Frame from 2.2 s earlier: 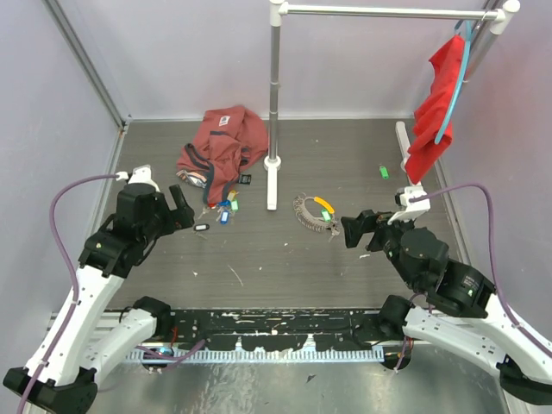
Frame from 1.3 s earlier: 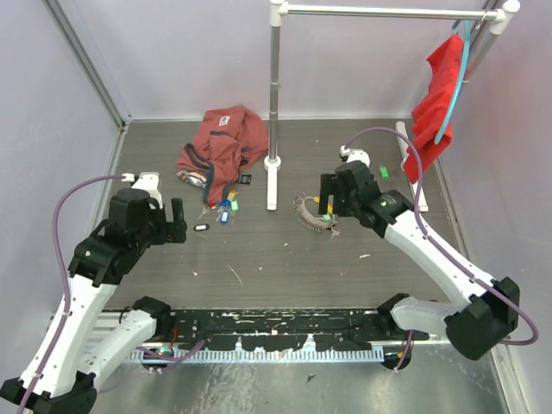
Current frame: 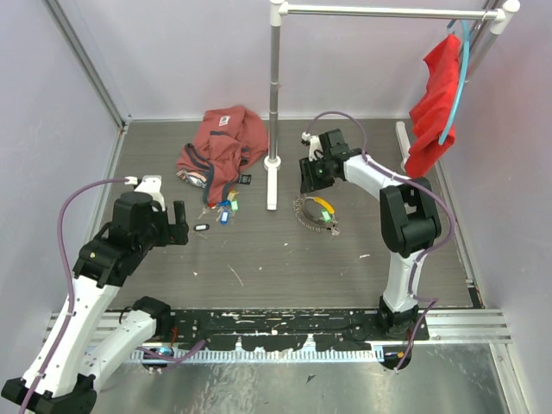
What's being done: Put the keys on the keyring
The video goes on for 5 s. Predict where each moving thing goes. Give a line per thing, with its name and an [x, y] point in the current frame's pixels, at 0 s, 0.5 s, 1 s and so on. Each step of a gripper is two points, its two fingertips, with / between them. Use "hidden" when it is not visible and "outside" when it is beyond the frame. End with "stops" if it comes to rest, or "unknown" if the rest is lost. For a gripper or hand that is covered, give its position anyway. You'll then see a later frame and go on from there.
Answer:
large metal keyring with yellow grip: [315, 213] [315, 213] [314, 212] [314, 211] [312, 208] [297, 213] [283, 217] [288, 229] [293, 244] stops
robot's left gripper: [154, 226]/[186, 226] [155, 226]/[187, 226] [155, 225]/[187, 225] [155, 225]/[187, 225] [154, 225]/[187, 225] [168, 212]/[198, 215] [190, 196]/[211, 207] [233, 197]/[243, 215] [275, 215]/[277, 224] [287, 227]/[287, 235] [293, 231]/[293, 236]
robot's right gripper: [303, 192]/[311, 190] [301, 192]/[307, 190] [301, 197]/[306, 196] [302, 197]/[302, 197] [302, 188]/[302, 188] [290, 192]/[290, 192] [291, 204]/[291, 204] [295, 217]/[295, 217] [295, 225]/[295, 225] [296, 228]/[296, 228] [298, 232]/[298, 232]

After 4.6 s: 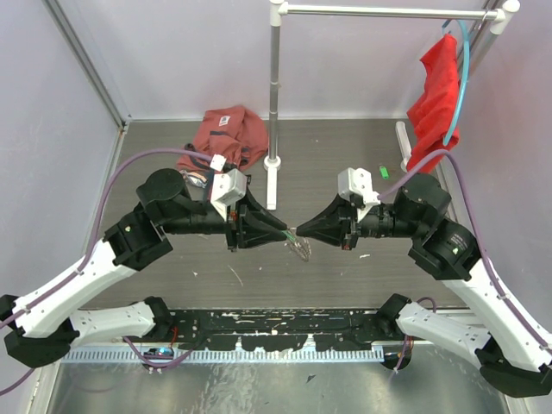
large metal keyring with yellow grip: [297, 241] [295, 241] [291, 247] [285, 248] [279, 247] [275, 248] [276, 254] [280, 250] [278, 253] [277, 253] [278, 246]
robot's left gripper: [287, 228]/[288, 235] [294, 233]/[294, 233] [293, 232]/[293, 232] [284, 225]/[284, 225] [278, 219]/[278, 219] [273, 239]/[273, 239] [274, 248]/[274, 248] [277, 245]/[277, 245] [277, 238]/[277, 238] stops
robot's right gripper: [297, 230]/[297, 230] [299, 232]/[299, 232] [312, 238]/[313, 222] [325, 222]/[330, 205] [313, 223]/[318, 209] [306, 227]/[309, 211] [306, 236]/[307, 221] [304, 230]/[306, 219] [301, 233]/[303, 220] [287, 238]/[287, 226] [280, 243]/[280, 234]

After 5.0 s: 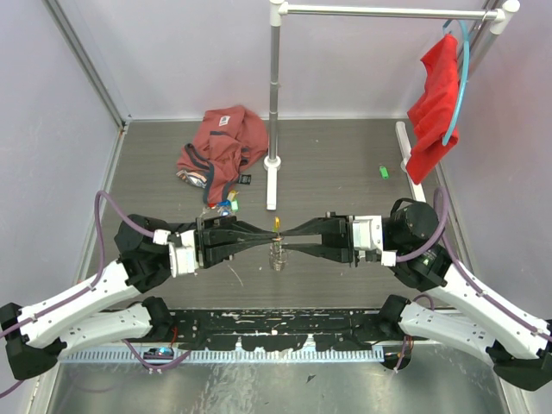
large metal keyring with yellow grip: [278, 246] [277, 249] [277, 250] [279, 251] [281, 251] [287, 248] [294, 246] stops
robot's left gripper: [277, 237]/[277, 237] [278, 238]/[278, 238] [278, 238]/[278, 238] [279, 239]/[279, 239] [278, 235]/[278, 241] [276, 223]/[277, 238] [283, 227]/[284, 241] [288, 227]/[288, 239] [290, 227]/[290, 237] [291, 229]/[291, 235] [293, 231]/[293, 234]
robot's right gripper: [280, 243]/[280, 234] [281, 241]/[281, 233] [281, 242]/[281, 235] [283, 239]/[283, 236] [286, 235]/[286, 235] [291, 230]/[291, 230] [296, 230]/[296, 230] stops

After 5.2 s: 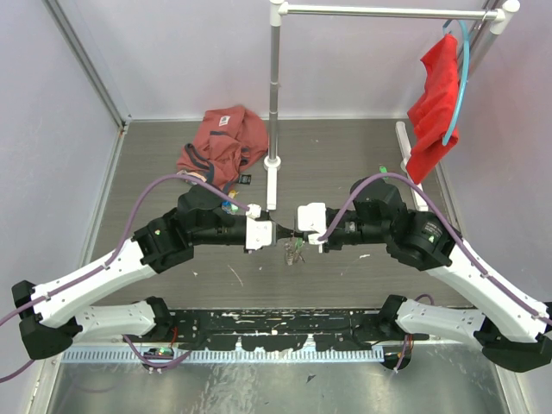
large metal keyring with yellow grip: [294, 246] [288, 246] [281, 247] [285, 246] [283, 246] [284, 247] [284, 248] [287, 246] [295, 243] [301, 242] [301, 242]
robot's left gripper: [293, 233]/[293, 233] [289, 233]/[289, 233] [284, 233]/[284, 233] [283, 232]/[283, 232] [283, 233]/[283, 233] [284, 234]/[284, 234] [284, 235]/[284, 235] [284, 233]/[284, 242] [288, 231]/[288, 241] [296, 226]/[297, 236] [302, 226]/[303, 236]
robot's right gripper: [295, 234]/[295, 234] [298, 236]/[298, 225] [293, 238]/[293, 229] [289, 237]/[289, 229] [288, 238]/[288, 230] [286, 237]/[286, 231] [285, 237]/[285, 233] [287, 235]/[287, 235] [303, 229]/[303, 229] [307, 231]/[307, 231] [307, 231]/[307, 231]

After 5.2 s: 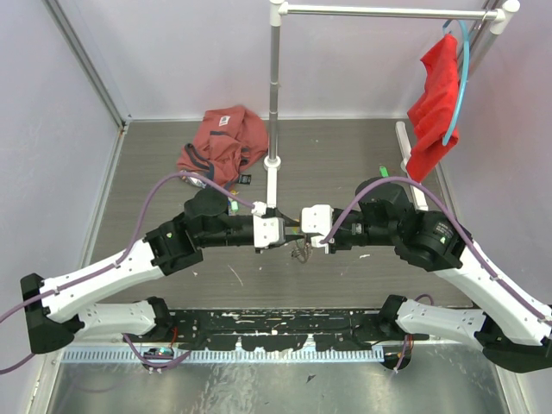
large metal keyring with yellow grip: [301, 242] [302, 244] [301, 244] [301, 244] [300, 244] [293, 249] stops
robot's left gripper: [304, 226]/[304, 236] [304, 231]/[304, 235] [304, 230]/[305, 235] [305, 230]/[305, 237] [305, 233]/[305, 233] [295, 237]/[295, 237] [290, 243]/[290, 243] [288, 239]/[288, 239] [291, 242]/[291, 242] [291, 243]/[291, 243] [290, 237]/[291, 248]
robot's right gripper: [307, 232]/[307, 232] [307, 232]/[307, 232] [307, 232]/[307, 232] [307, 233]/[307, 233] [307, 233]/[307, 233] [310, 238]/[310, 225] [295, 245]/[295, 234] [293, 244]/[293, 237] [293, 243]/[292, 238] [291, 241]/[291, 241] [295, 242]/[295, 242]

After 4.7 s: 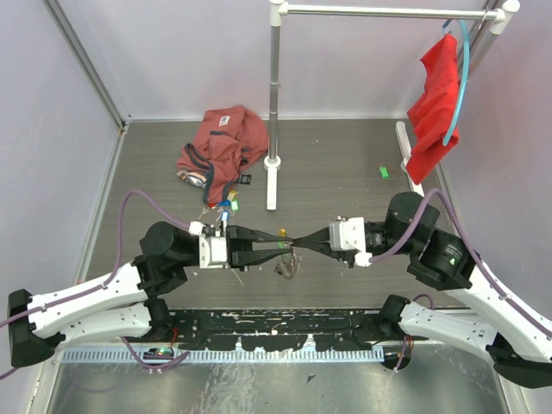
large metal keyring with yellow grip: [288, 254] [296, 251] [296, 252] [297, 252] [296, 253] [295, 254] [296, 254] [295, 253] [289, 246] [278, 238] [263, 235]
robot's left gripper: [292, 240]/[292, 248] [290, 238]/[290, 248] [294, 239]/[294, 249] [294, 238]/[295, 246] [295, 236]/[296, 244] [297, 238]/[297, 243] [297, 239]/[297, 242] [297, 241]/[297, 241] [292, 234]/[292, 234] [276, 223]/[276, 223] [264, 225]/[264, 225]
robot's right gripper: [291, 241]/[291, 241] [299, 241]/[299, 241] [299, 241]/[299, 241] [299, 241]/[299, 241] [299, 242]/[299, 242] [299, 242]/[299, 242] [298, 241]/[298, 241] [299, 243]/[298, 238] [307, 232]/[312, 211] [316, 197]/[338, 187] [323, 182]/[342, 184]

